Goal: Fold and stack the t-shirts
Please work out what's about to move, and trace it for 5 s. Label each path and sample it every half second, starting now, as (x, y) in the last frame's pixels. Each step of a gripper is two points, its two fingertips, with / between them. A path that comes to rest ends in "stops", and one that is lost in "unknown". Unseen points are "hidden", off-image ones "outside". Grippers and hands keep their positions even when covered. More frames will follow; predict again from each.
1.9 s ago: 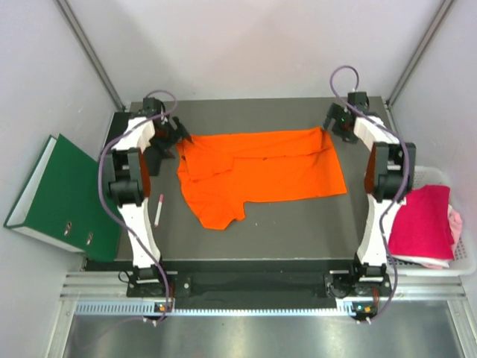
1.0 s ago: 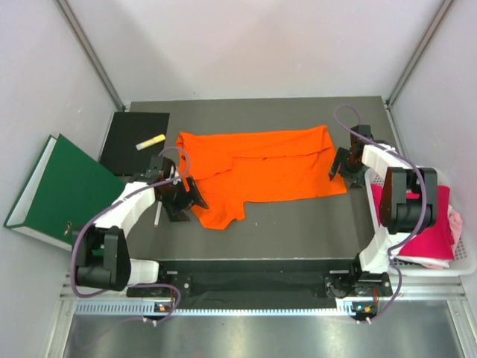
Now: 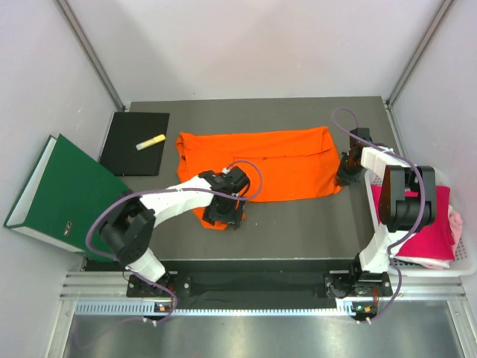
orange t-shirt: (253, 171) (252, 170) (251, 168) (249, 160) (250, 157) (251, 155) stops
robot's left gripper: (214, 224)/(234, 228) (217, 223)/(217, 223) (207, 210)/(207, 210) (197, 190)/(197, 190) (196, 171)/(196, 171) (200, 153)/(200, 153) (187, 140)/(196, 143) (171, 152)/(194, 156) (180, 158)/(184, 156) (191, 168)/(197, 164) (186, 163)/(194, 159)
robot's right gripper: (338, 185)/(338, 185) (336, 184)/(336, 185) (334, 186)/(334, 186) (334, 161)/(334, 161) (330, 160)/(330, 160) (328, 151)/(329, 151) (319, 145)/(339, 156) (320, 153)/(340, 164) (319, 156)/(338, 167) stops

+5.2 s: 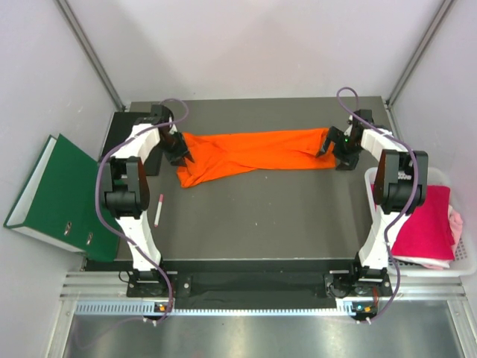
robot's left gripper: (187, 165)/(193, 161) (186, 174)/(193, 170) (188, 168)/(188, 168) (171, 151)/(185, 143) (165, 158)/(185, 146) (167, 167)/(187, 156) (167, 169)/(188, 159) (171, 176)/(193, 166) (172, 188)/(194, 178) (179, 182)/(189, 177) (183, 173)/(183, 173)
robot's right gripper: (317, 157)/(337, 168) (317, 157)/(336, 168) (317, 157)/(336, 169) (317, 157)/(336, 169) (320, 158)/(320, 158) (316, 167)/(317, 167) (317, 160)/(317, 160) (319, 149)/(321, 150) (325, 160)/(335, 164) (328, 168)/(328, 168) (337, 178)/(337, 178)

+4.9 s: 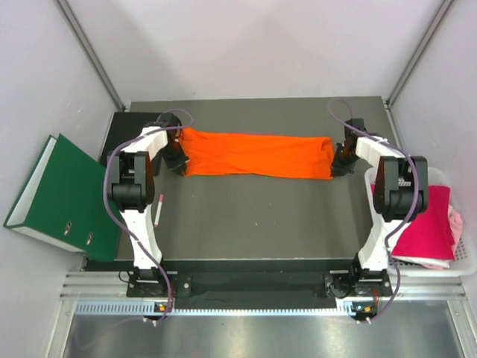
orange t-shirt: (256, 154) (260, 159) (261, 159) (261, 159) (262, 161) (263, 167) (261, 172) (255, 172) (252, 173) (250, 178) (250, 183)
robot's left gripper: (184, 174)/(184, 174) (178, 162)/(191, 156) (175, 176)/(195, 165) (199, 187)/(213, 172) (216, 167)/(216, 167) (222, 139)/(222, 139) (211, 172)/(225, 157) (230, 236)/(249, 225) (246, 243)/(246, 243) (237, 251)/(237, 251) (230, 255)/(230, 255)
robot's right gripper: (334, 176)/(334, 176) (330, 196)/(339, 199) (324, 176)/(347, 183) (320, 160)/(342, 166) (327, 170)/(327, 170) (315, 205)/(315, 205) (295, 223)/(295, 223) (279, 225)/(280, 225) (276, 227)/(277, 227) (267, 234)/(284, 235) (269, 236)/(292, 236)

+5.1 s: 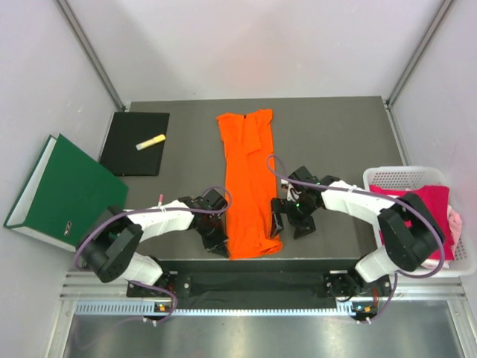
orange t-shirt: (250, 183) (250, 183) (250, 183) (250, 185) (247, 184) (247, 184) (247, 183) (245, 175) (246, 166) (247, 160) (247, 157)
robot's left gripper: (228, 256)/(228, 256) (227, 256)/(227, 256) (227, 256)/(227, 256) (222, 257)/(222, 257) (224, 233)/(224, 233) (223, 235)/(223, 235) (220, 238)/(220, 238) (220, 220)/(220, 220) (221, 195)/(221, 195) (224, 173)/(224, 173) (207, 165)/(230, 159)
robot's right gripper: (272, 236)/(294, 237) (279, 237)/(292, 244) (274, 243)/(281, 246) (279, 247)/(280, 248) (271, 235)/(281, 238) (270, 246)/(279, 249) (266, 252)/(266, 252) (259, 227)/(259, 227) (266, 195)/(266, 195) (265, 176)/(265, 176) (263, 161)/(281, 168)

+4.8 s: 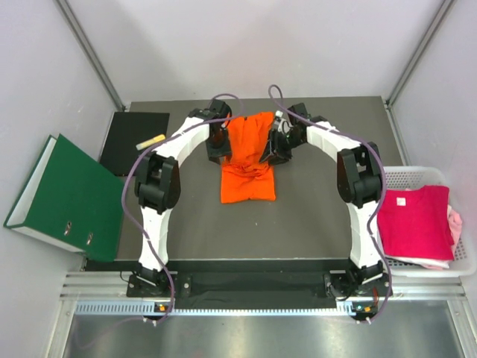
robot's left gripper: (219, 163)/(228, 161) (201, 183)/(224, 176) (213, 205)/(229, 196) (227, 196)/(227, 196) (219, 199)/(219, 199) (219, 187)/(219, 187) (220, 161)/(220, 161) (225, 142)/(225, 142) (213, 138)/(230, 127) (211, 162)/(226, 151) (226, 168)/(228, 167)
robot's right gripper: (260, 162)/(267, 165) (272, 161)/(290, 170) (271, 186)/(284, 196) (265, 199)/(265, 199) (271, 201)/(272, 201) (274, 199)/(274, 199) (267, 158)/(267, 158) (266, 143)/(267, 143) (265, 130)/(275, 135) (273, 142)/(291, 150) (265, 160)/(273, 165)

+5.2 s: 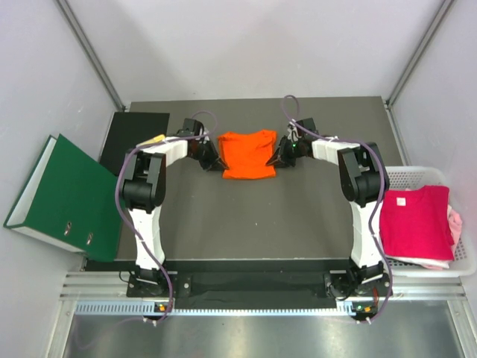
orange t-shirt: (247, 155) (249, 155) (249, 155) (249, 155) (249, 155) (262, 151) (288, 142) (288, 142) (289, 142) (300, 140) (328, 137)
robot's left gripper: (227, 168)/(227, 168) (217, 172)/(233, 160) (189, 159)/(210, 149) (166, 160)/(186, 148) (169, 163)/(188, 151) (172, 169)/(191, 156) (173, 173)/(191, 160) (173, 176)/(192, 163) stops
robot's right gripper: (267, 165)/(268, 166) (271, 163)/(277, 166) (262, 147)/(270, 146) (228, 160)/(228, 159) (230, 164)/(230, 164) (249, 159)/(249, 159) (274, 149)/(274, 149) (246, 146)/(246, 146) (257, 149)/(257, 149) (274, 145)/(274, 145) (305, 140)/(305, 140)

